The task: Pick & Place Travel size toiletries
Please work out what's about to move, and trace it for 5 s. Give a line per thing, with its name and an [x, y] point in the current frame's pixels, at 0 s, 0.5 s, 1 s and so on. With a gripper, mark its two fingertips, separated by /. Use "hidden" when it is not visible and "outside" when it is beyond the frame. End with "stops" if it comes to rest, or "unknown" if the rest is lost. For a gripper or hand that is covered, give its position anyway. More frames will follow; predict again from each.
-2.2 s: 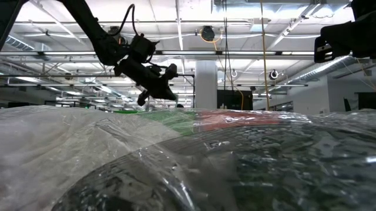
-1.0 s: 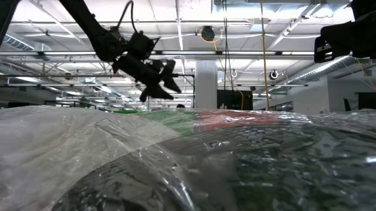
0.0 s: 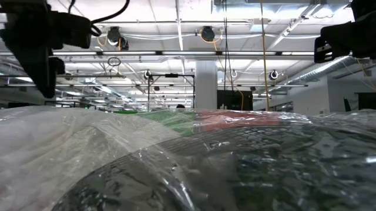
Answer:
wrapped blue toothbrush: hidden hidden hidden hidden hidden [72, 73] [128, 50] [162, 74] hidden hidden hidden
robot's left gripper: [52, 98]/[44, 88] [31, 136]/[12, 135] [26, 154]/[7, 159] [35, 152]/[34, 152] [24, 113]/[24, 113] [92, 70]/[93, 69] [139, 30]/[139, 30] [163, 77]/[163, 77] [177, 104]/[177, 103] [175, 112]/[176, 111] [176, 113]/[179, 111]

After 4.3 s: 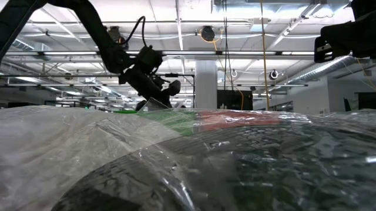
wrapped teal toothbrush: hidden hidden hidden hidden hidden hidden hidden hidden [88, 55] [147, 26] [166, 55]
robot's left gripper: [174, 112]/[174, 111] [177, 112]/[178, 112] [175, 113]/[183, 108] [160, 78]/[164, 71] [91, 83]/[93, 74] [58, 121]/[64, 121] [46, 147]/[51, 150] [28, 132]/[29, 132] [91, 61]/[92, 61] outside [176, 63]/[177, 63]

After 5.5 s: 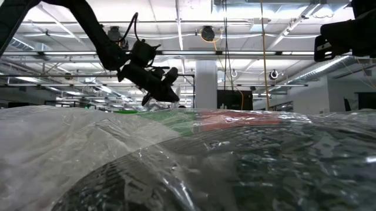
robot's left gripper: [179, 99]/[179, 99] [171, 109]/[172, 108] [170, 113]/[172, 112] [169, 113]/[177, 109] [167, 89]/[174, 84] [137, 84]/[142, 77] [94, 78]/[94, 67] [73, 135]/[81, 137] [34, 138]/[43, 146] [25, 141]/[40, 147] [32, 141]/[34, 142]

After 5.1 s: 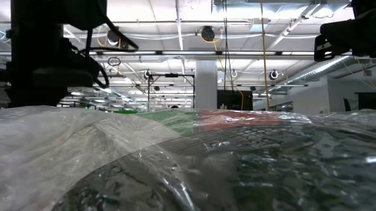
wrapped pink toothbrush: hidden hidden hidden [174, 51] [173, 88] [172, 97] [171, 107] hidden hidden hidden hidden
robot's left gripper: [32, 133]/[33, 134] [95, 50]/[96, 50] outside [180, 54]/[181, 53] [172, 93]/[172, 92] [172, 100]/[172, 99] [169, 105]/[169, 105] [167, 111]/[168, 111] [163, 115]/[165, 114] [161, 115]/[169, 112] [178, 78]/[183, 72]

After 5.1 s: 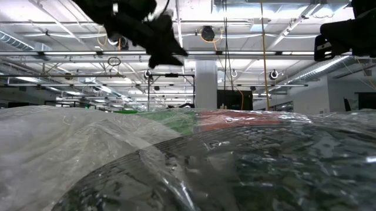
bag of cotton balls: hidden hidden hidden [103, 134] [135, 95] [156, 62] [147, 94] [142, 107] [141, 113] hidden hidden
robot's left gripper: [184, 63]/[187, 55] [183, 43]/[170, 29] [143, 126]/[126, 122] [133, 142]/[120, 142] [141, 105]/[140, 105] [157, 51]/[157, 51] [147, 90]/[147, 91] [141, 103]/[141, 103] [140, 102]/[140, 102] [146, 82]/[145, 80] [128, 38]/[118, 25]

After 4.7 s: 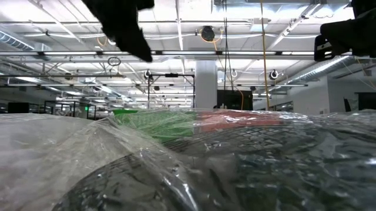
bag of cotton swabs: hidden hidden hidden [94, 143] [121, 85] [152, 70] [162, 95] [160, 119] hidden hidden hidden
robot's left gripper: [152, 60]/[149, 54] [97, 47]/[80, 34] [92, 139]/[80, 143] [93, 131]/[87, 132] [124, 74]/[124, 74] [160, 53]/[160, 53] [168, 98]/[168, 98] [165, 117]/[166, 117] [165, 117]/[168, 118] [163, 77]/[166, 73] [115, 78]/[90, 60]

